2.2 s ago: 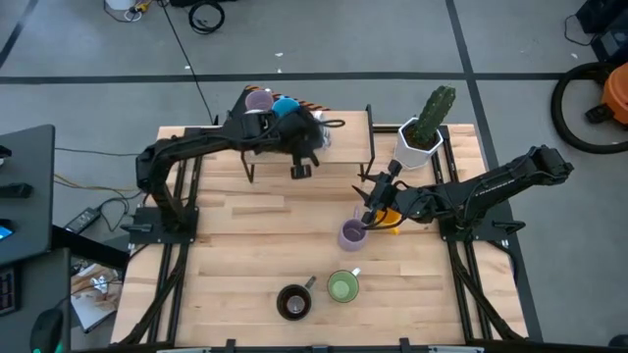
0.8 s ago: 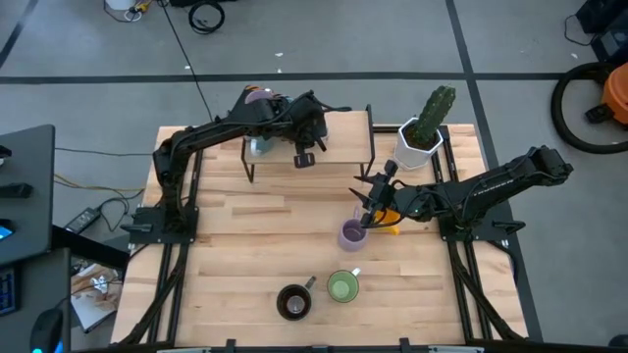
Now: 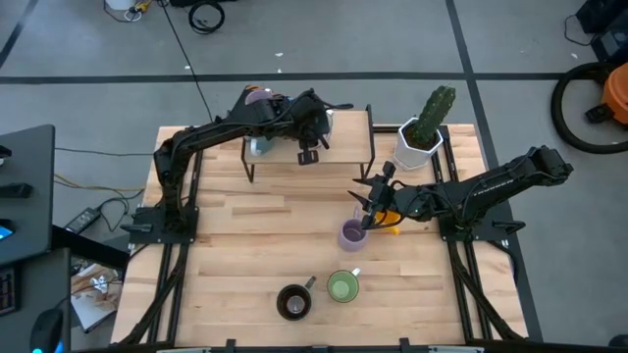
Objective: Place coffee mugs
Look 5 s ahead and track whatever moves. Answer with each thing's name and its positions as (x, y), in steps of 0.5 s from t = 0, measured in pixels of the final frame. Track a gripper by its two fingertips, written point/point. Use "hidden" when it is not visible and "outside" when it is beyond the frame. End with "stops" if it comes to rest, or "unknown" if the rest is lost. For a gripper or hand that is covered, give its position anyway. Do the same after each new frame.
robot's left gripper: (317, 131)/(318, 137) (322, 125)/(323, 133) (316, 131)/(318, 142) (302, 162)/(303, 173) (289, 193)/(291, 203) (285, 206)/(286, 215) stops
robot's right gripper: (348, 191)/(352, 180) (348, 191)/(353, 180) (345, 185)/(349, 174) (341, 182)/(344, 171) (331, 171)/(336, 159) (322, 154)/(334, 136) (323, 144)/(336, 127) (325, 134)/(338, 117) (321, 146)/(332, 129) (302, 172)/(309, 150) (291, 160)/(300, 138)

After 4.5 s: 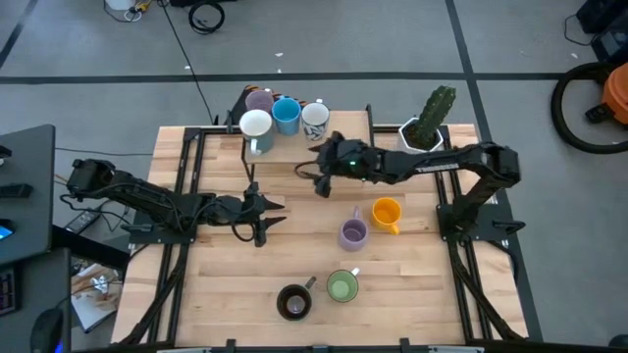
robot's right gripper: (302, 172)/(309, 150) (291, 160)/(300, 138) (298, 160)/(308, 140) (302, 154)/(312, 134) (305, 150)/(314, 131) (294, 159)/(303, 138) (282, 152)/(290, 129) (277, 165)/(282, 142) (277, 161)/(281, 139) (279, 151)/(284, 129) (280, 146)/(286, 125)

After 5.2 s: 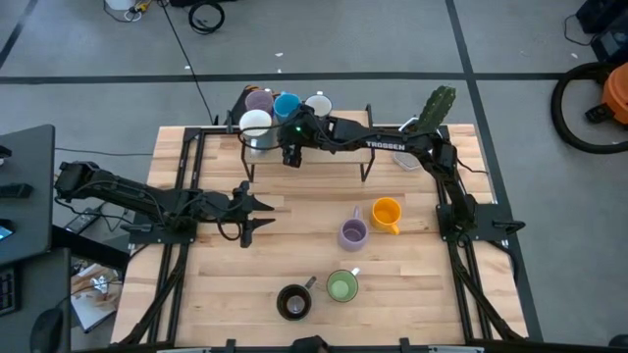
robot's right gripper: (281, 144)/(287, 123) (282, 154)/(286, 131) (298, 189)/(297, 164) (338, 217)/(342, 193) (366, 216)/(375, 194) (367, 224)/(377, 204) (353, 246)/(360, 224) (353, 253)/(356, 231) (347, 244)/(349, 232) (350, 244)/(350, 241) (349, 239)/(349, 236)

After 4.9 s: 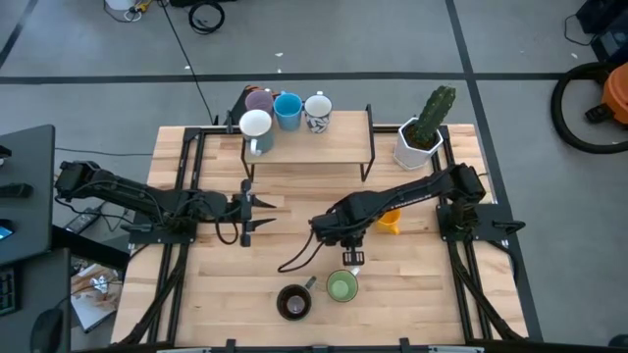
robot's right gripper: (349, 242)/(349, 240) (347, 217)/(346, 214) (343, 177)/(343, 173) (354, 144)/(354, 141) (352, 134)/(352, 131) (353, 130)/(353, 127) (352, 130)/(352, 127) (349, 130)/(349, 124) (350, 130)/(351, 119) (346, 131)/(347, 115) (343, 128)/(344, 108)

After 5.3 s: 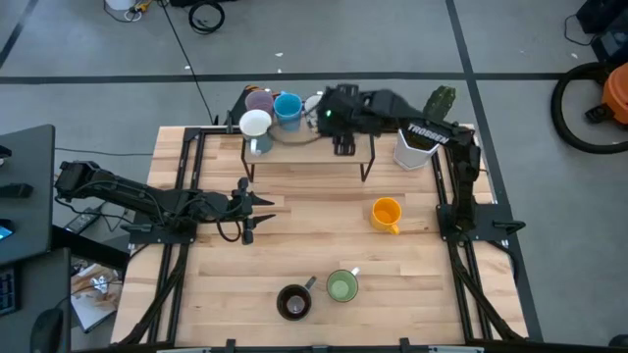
robot's right gripper: (335, 132)/(336, 110) (313, 155)/(311, 136) (313, 149)/(312, 142) (314, 141)/(313, 135) (317, 136)/(317, 130) (318, 133)/(318, 127) (318, 144)/(317, 138) (336, 156)/(337, 150) (349, 154)/(350, 149) (352, 144)/(354, 138) (352, 137)/(353, 131)

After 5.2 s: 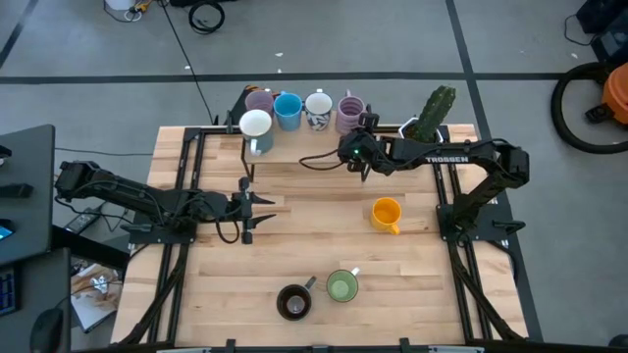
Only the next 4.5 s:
robot's left gripper: (276, 204)/(276, 214) (275, 204)/(276, 214) (275, 204)/(276, 214) (275, 240)/(273, 250) (278, 265)/(277, 276) (290, 277)/(291, 288) (300, 263)/(301, 274) (316, 255)/(312, 264) (328, 258)/(325, 267) (336, 277)/(331, 286)
robot's right gripper: (352, 135)/(353, 129) (350, 134)/(352, 128) (338, 156)/(339, 150) (339, 183)/(340, 178) (347, 198)/(348, 192) (355, 199)/(358, 193) (358, 215)/(361, 209) (358, 213)/(361, 206) (367, 200)/(370, 194) (375, 203)/(377, 197)

